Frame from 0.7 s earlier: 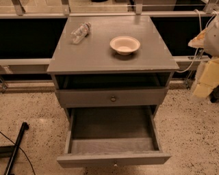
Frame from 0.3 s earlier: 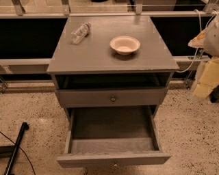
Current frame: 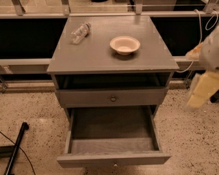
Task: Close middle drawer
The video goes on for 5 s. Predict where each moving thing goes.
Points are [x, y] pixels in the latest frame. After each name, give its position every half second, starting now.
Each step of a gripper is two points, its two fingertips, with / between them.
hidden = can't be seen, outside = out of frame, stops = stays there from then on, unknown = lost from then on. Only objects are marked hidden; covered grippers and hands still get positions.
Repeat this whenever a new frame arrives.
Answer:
robot gripper: [187, 56]/[189, 109] [179, 88]/[179, 138] [174, 105]/[172, 155] [171, 116]/[168, 165] [168, 126]/[164, 174] [165, 133]/[165, 174] [160, 141]/[162, 174] [150, 159]/[153, 174] [146, 167]/[148, 174] [144, 169]/[144, 173] [136, 172]/[136, 174]

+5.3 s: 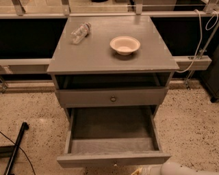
gray wooden drawer: [113, 138] [113, 138] [113, 137] [113, 137] [113, 135] [113, 132] [113, 126] [112, 121] [112, 121] [112, 118] [112, 116]
robot gripper: [131, 174]/[132, 174] [129, 171]/[129, 173] [127, 163]/[128, 166] [127, 163]/[127, 165] [126, 160]/[126, 163] [124, 154]/[124, 157] [122, 143]/[122, 145] [121, 135]/[121, 138] [121, 134]/[121, 137] [122, 130]/[122, 133] [123, 127]/[123, 129]

